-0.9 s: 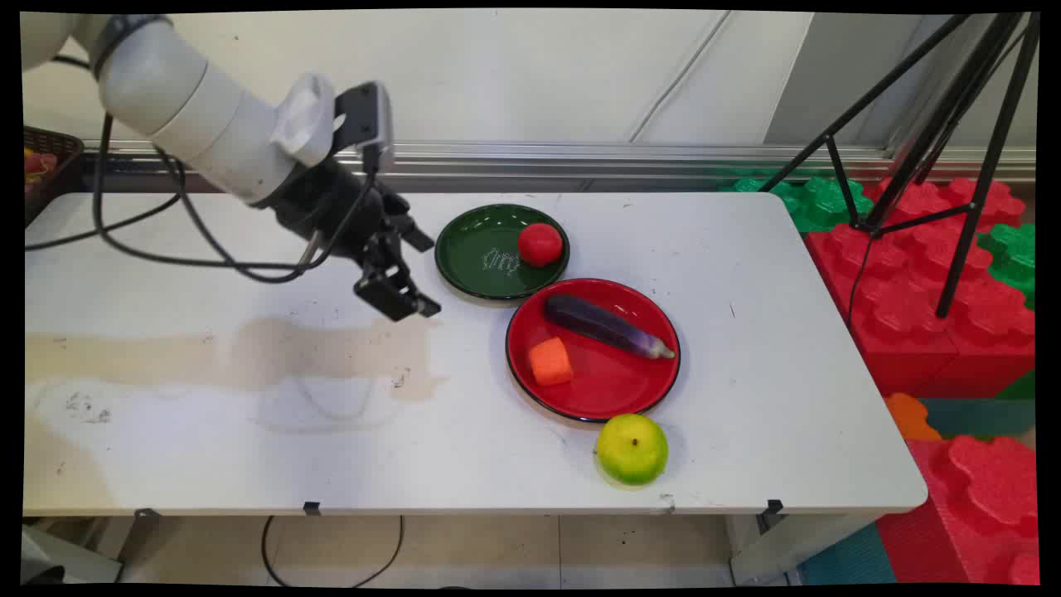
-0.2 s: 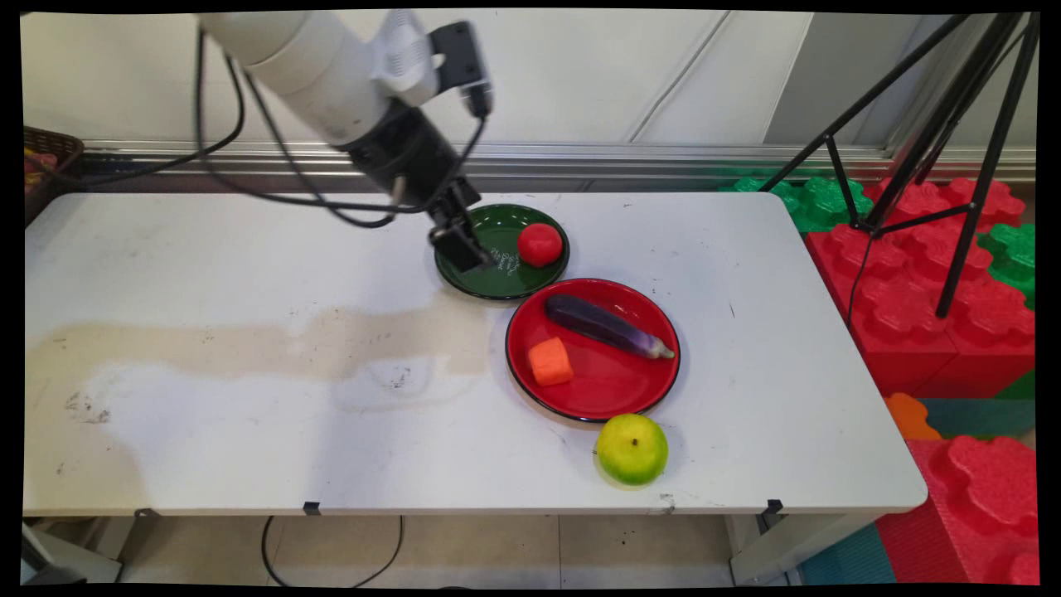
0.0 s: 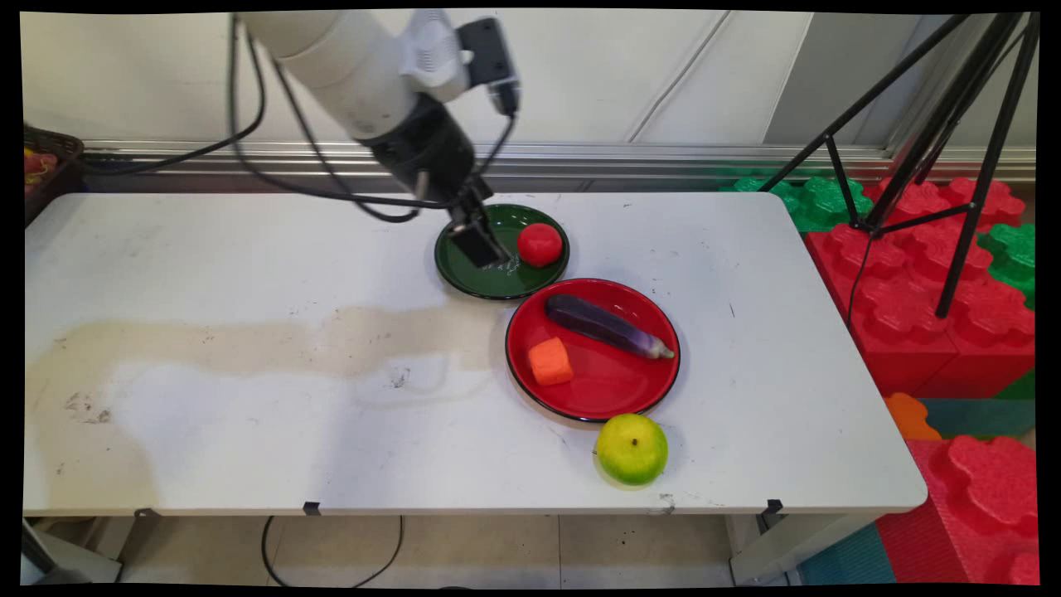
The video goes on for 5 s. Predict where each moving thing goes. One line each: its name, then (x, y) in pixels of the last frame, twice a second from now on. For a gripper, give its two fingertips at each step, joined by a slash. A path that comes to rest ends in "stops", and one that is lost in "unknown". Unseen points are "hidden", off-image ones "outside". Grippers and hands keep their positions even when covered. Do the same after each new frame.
purple eggplant: (603, 325) (603, 325) (603, 325) (603, 325) (603, 325) (603, 325) (607, 320) (598, 306) (584, 269) (548, 231) (512, 197)
black robot gripper: (501, 262)/(487, 201) (530, 268)/(518, 209) (558, 285)/(551, 229) (579, 312)/(578, 261) (590, 329)/(590, 281) (601, 346)/(603, 302) (603, 332)/(605, 310) (594, 317)/(598, 296) (584, 277)/(585, 257) (550, 240)/(548, 220) (517, 204)/(507, 186)

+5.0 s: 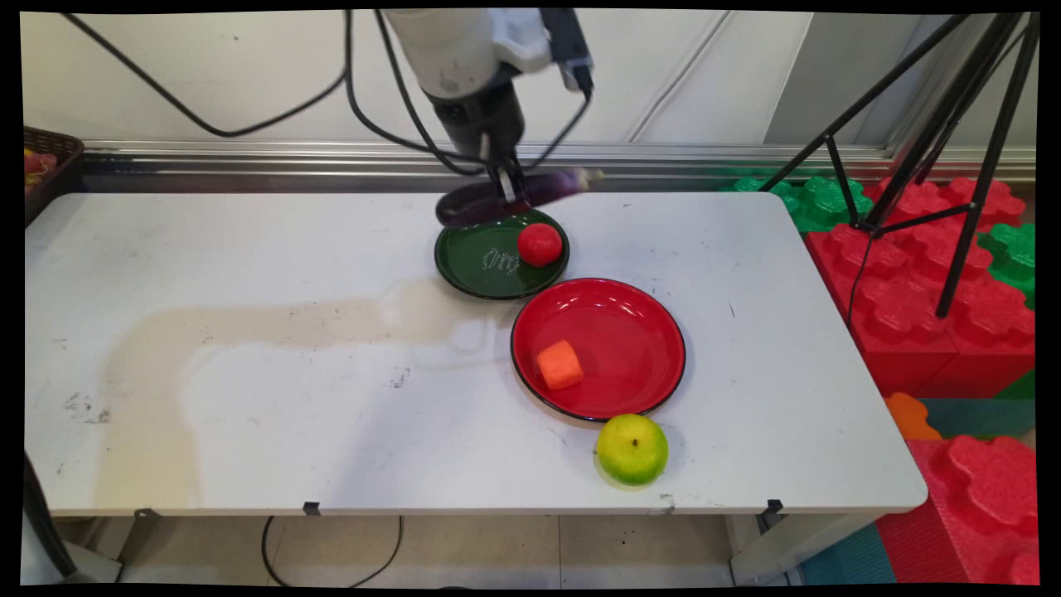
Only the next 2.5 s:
purple eggplant: (512, 197) (485, 167) (472, 163) (476, 181) (477, 204) (476, 223)
black robot gripper: (517, 204)/(507, 186) (495, 172)/(478, 159) (487, 168)/(466, 156) (491, 182)/(467, 173) (494, 202)/(469, 194) (494, 219)/(466, 211)

